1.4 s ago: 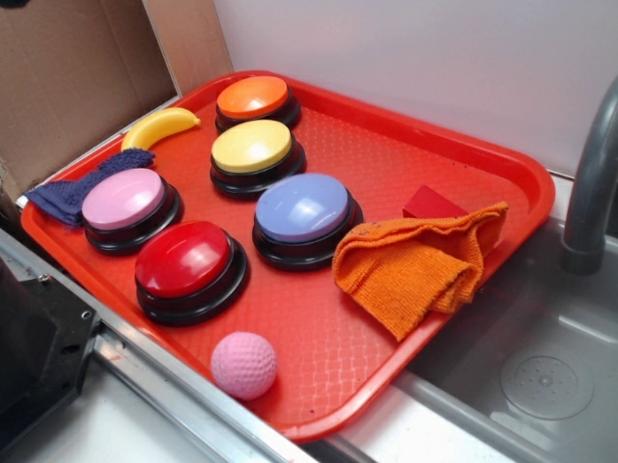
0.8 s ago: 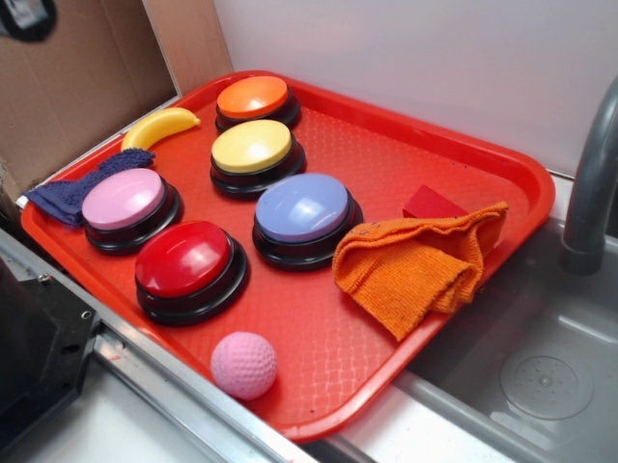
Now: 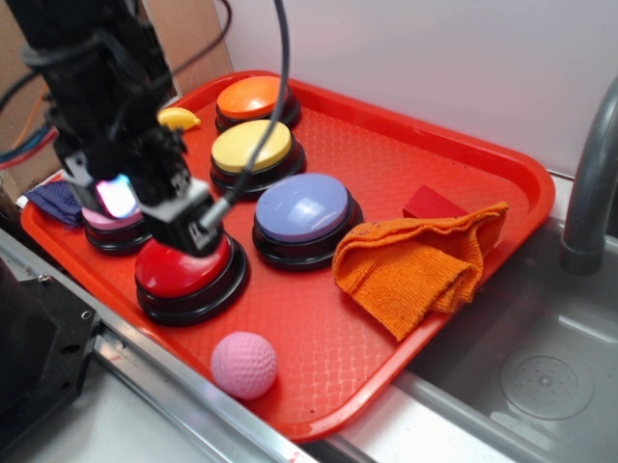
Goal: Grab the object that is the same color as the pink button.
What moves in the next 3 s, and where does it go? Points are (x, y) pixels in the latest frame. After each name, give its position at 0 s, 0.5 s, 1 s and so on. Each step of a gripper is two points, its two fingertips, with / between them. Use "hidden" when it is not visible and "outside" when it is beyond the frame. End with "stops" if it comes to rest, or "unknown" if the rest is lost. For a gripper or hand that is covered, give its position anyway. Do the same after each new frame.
pink golf ball: (244, 366) (244, 366) (249, 370) (259, 380) (239, 326) (194, 195) (148, 64)
robot's right gripper: (133, 207)/(200, 228) (186, 287)/(256, 318) (212, 329)/(281, 367) (228, 354)/(296, 393) (230, 339)/(273, 361) (184, 192)/(223, 205) (140, 61)/(180, 60)

